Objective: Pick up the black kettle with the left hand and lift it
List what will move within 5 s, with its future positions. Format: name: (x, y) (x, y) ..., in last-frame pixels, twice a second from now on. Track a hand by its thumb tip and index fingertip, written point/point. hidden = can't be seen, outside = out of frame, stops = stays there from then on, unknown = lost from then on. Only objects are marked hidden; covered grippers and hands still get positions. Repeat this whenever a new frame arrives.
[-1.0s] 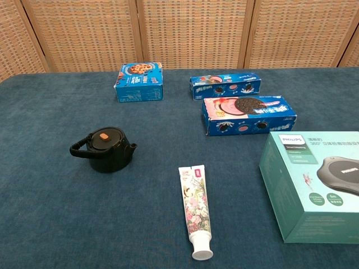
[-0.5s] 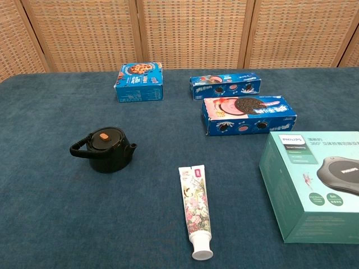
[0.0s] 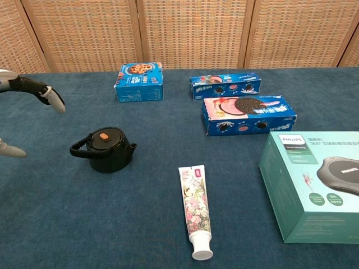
black kettle: (108, 150) (108, 150) (108, 150) (109, 150) (110, 156) (110, 156) (107, 160) (97, 164) (80, 171) (68, 160) (57, 161)
left robot hand: (26, 155)/(63, 112) (71, 174)/(104, 135) (76, 185)/(106, 148) (74, 186)/(102, 151) (72, 194)/(91, 164) (72, 203)/(90, 177) (75, 205)/(70, 182) (80, 191)/(56, 156) (74, 181)/(41, 145) (76, 143)/(31, 122) (59, 114)/(25, 120)

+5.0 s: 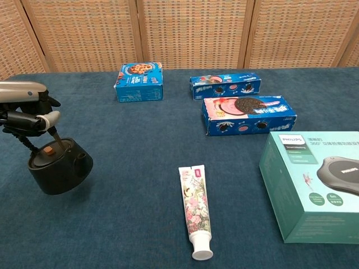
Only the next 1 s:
black kettle: (58, 161) (39, 162) (34, 159)

